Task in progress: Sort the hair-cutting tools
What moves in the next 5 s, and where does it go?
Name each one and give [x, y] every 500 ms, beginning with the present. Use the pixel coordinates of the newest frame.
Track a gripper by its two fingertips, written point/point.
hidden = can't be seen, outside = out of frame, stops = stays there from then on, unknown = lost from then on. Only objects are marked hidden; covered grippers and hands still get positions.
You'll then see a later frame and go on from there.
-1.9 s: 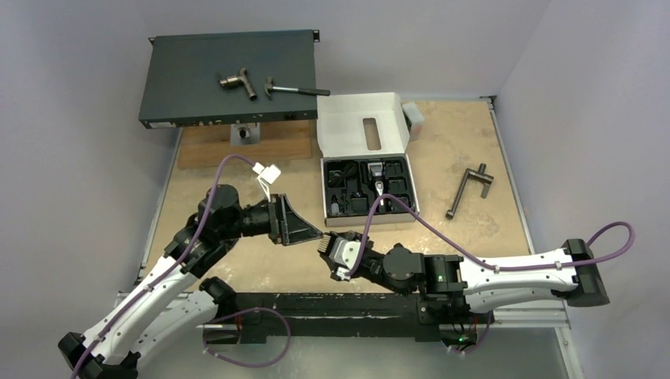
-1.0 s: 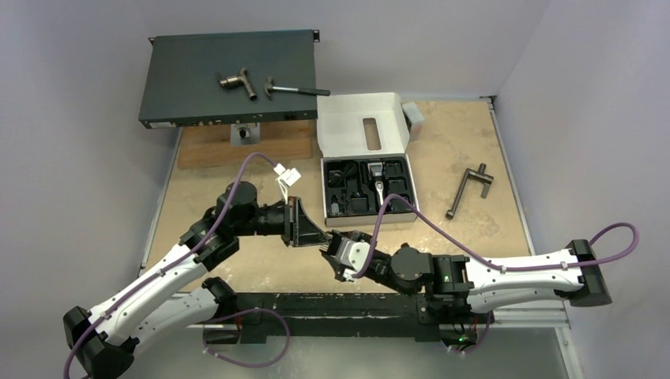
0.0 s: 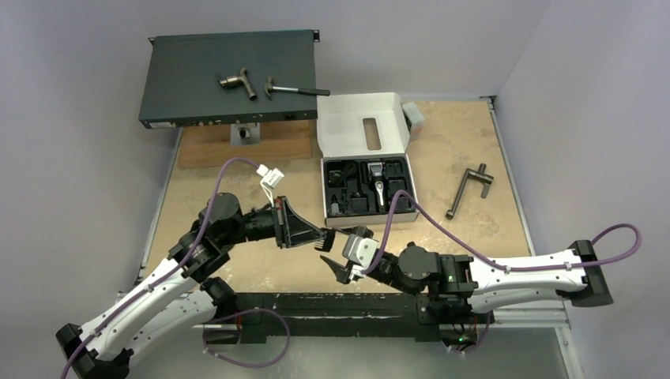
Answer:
black clipper comb guard: [326, 240] [303, 217] [286, 191] [295, 182] [303, 180] [301, 178] [299, 177] [297, 176] stops
robot's left gripper: [324, 232]/[324, 232] [303, 213]/[303, 214] [284, 190]/[285, 191] [295, 186]/[296, 187] [296, 181]/[297, 182] [295, 180]/[296, 181] [298, 182]/[299, 183] [297, 181]/[299, 182] [292, 176]/[293, 178] [293, 176]/[294, 178] [274, 163]/[306, 191]
robot's right gripper: [320, 255]/[331, 229] [325, 255]/[347, 218] [322, 202]/[333, 197] [312, 187]/[314, 196] [303, 180]/[306, 192] [299, 163]/[300, 173] [292, 165]/[298, 173] [290, 167]/[295, 174] stops

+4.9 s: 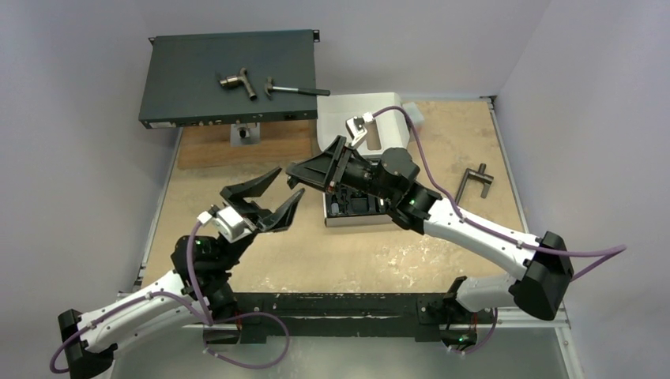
robot's left gripper: [280, 167]/[302, 187] [230, 171]/[262, 191] [241, 202]/[268, 207] [248, 210]/[275, 213] [255, 212]/[282, 215] [257, 212]/[284, 215] stops
robot's right gripper: [288, 169]/[292, 174] [330, 171]/[342, 171] [350, 202]/[366, 201] [354, 202]/[369, 200] [356, 197]/[371, 195] [353, 196]/[368, 194] [353, 195]/[367, 193] [354, 195]/[369, 193] stops

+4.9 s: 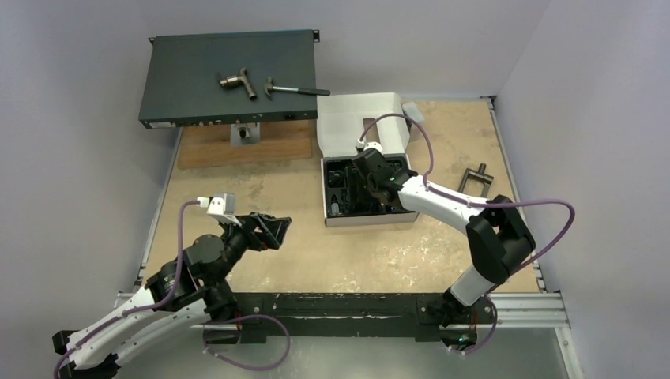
robot's left gripper: [262, 214]/[289, 217] [263, 215]/[290, 217] [264, 218]/[290, 219] [264, 219]/[290, 220] [264, 219]/[290, 220] [261, 225]/[286, 222] [267, 229]/[294, 224] [274, 231]/[300, 226] [264, 235]/[291, 226] [242, 244]/[271, 227] [250, 238]/[274, 218]
robot's right gripper: [353, 195]/[373, 192] [366, 202]/[368, 201] [362, 197]/[363, 197] [360, 199]/[361, 199] [361, 194]/[369, 193] [364, 213]/[374, 211] [417, 162]/[432, 170] [409, 185]/[423, 192] [404, 201]/[415, 206] [399, 206]/[412, 211] [400, 201]/[415, 206]

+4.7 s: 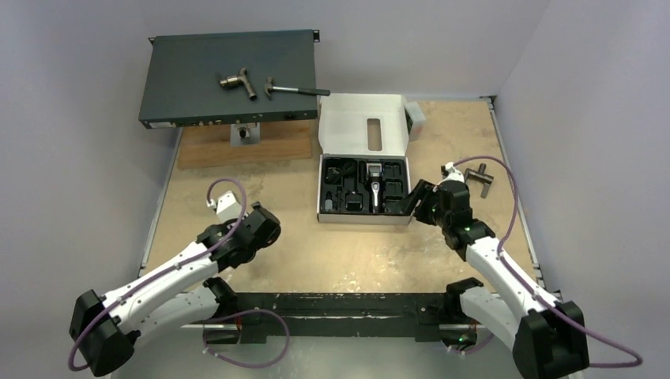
black clipper comb guard: hidden hidden [268, 223] [268, 223] [267, 221] [267, 217] [295, 211] [319, 203] [328, 199] [334, 202] [337, 204]
robot's left gripper: [241, 244]/[268, 226] [255, 238]/[277, 214] [254, 234]/[268, 208] [257, 234]/[267, 212] [262, 225]/[267, 214] [256, 220]/[263, 209] [290, 209]/[301, 204] [317, 203]/[327, 197] [320, 202]/[328, 193] [325, 206]/[332, 195] [328, 206]/[335, 195]
robot's right gripper: [400, 202]/[415, 208] [398, 202]/[413, 207] [397, 204]/[412, 208] [396, 204]/[411, 208] [396, 206]/[411, 210] [396, 203]/[411, 206] [363, 218]/[375, 213] [344, 216]/[354, 209] [340, 209]/[350, 203] [334, 206]/[343, 200] [334, 203]/[335, 203]

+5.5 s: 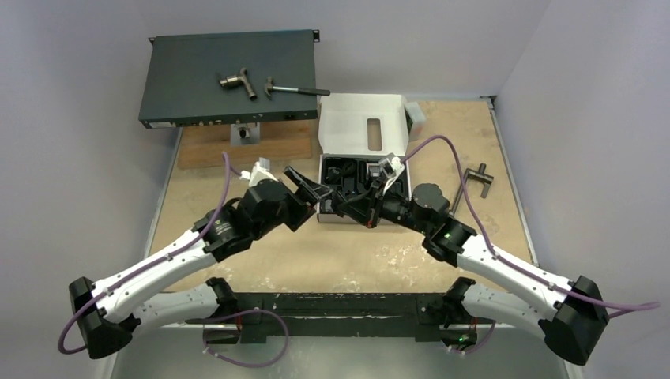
black clipper comb guard: hidden [354, 203] [354, 203] [354, 203] [354, 203] [354, 203] [354, 203] [354, 203] [354, 203] [347, 217] [340, 234]
black clipper comb guard: [339, 206] [341, 227] [339, 227] [339, 227] [340, 229] [341, 230] [314, 218] [304, 228] stops
open white hair clipper kit box with black tray: [363, 159] [363, 159] [363, 159] [363, 159] [363, 159] [363, 159] [363, 159] [363, 159] [363, 159] [358, 171] [351, 185]
robot's left gripper: [313, 208]/[329, 188] [309, 200]/[320, 200] [326, 212]/[326, 225] [332, 218]/[333, 223] [339, 227]/[339, 227] [338, 228]/[338, 228] [311, 217]/[311, 217] [300, 227]/[301, 228] stops
robot's right gripper: [339, 206]/[340, 205] [342, 228]/[343, 227] [342, 228]/[342, 227] [341, 229]/[341, 227] [344, 232]/[343, 231] [345, 230]/[344, 216] [381, 177]/[401, 181] [404, 176]/[418, 184] [397, 168]/[411, 174] [399, 180]/[405, 182] [390, 200]/[395, 202]

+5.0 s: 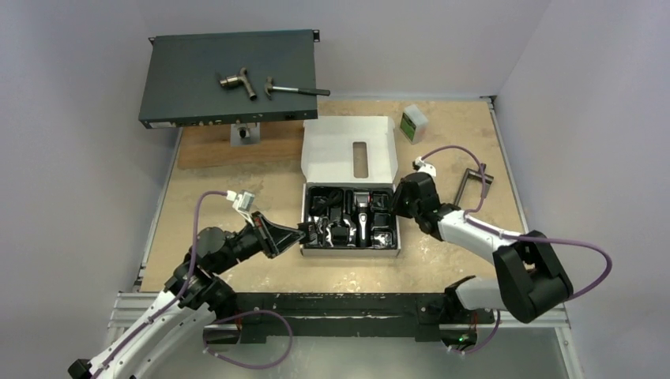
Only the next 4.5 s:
black clipper comb guard: [307, 232] [335, 233] [362, 210] [369, 210] [377, 211] stops
robot's left gripper: [303, 231]/[303, 232] [330, 230]/[331, 230] [360, 206]/[360, 206] [377, 203]/[378, 203] [375, 209]/[376, 209] [376, 205]/[377, 205] [376, 206]/[377, 206] [368, 207]/[378, 204] [358, 206]/[365, 205] [375, 205]/[376, 205]
robot's right gripper: [389, 202]/[395, 204] [385, 212]/[397, 216] [389, 195]/[408, 203] [396, 198]/[415, 206] stops

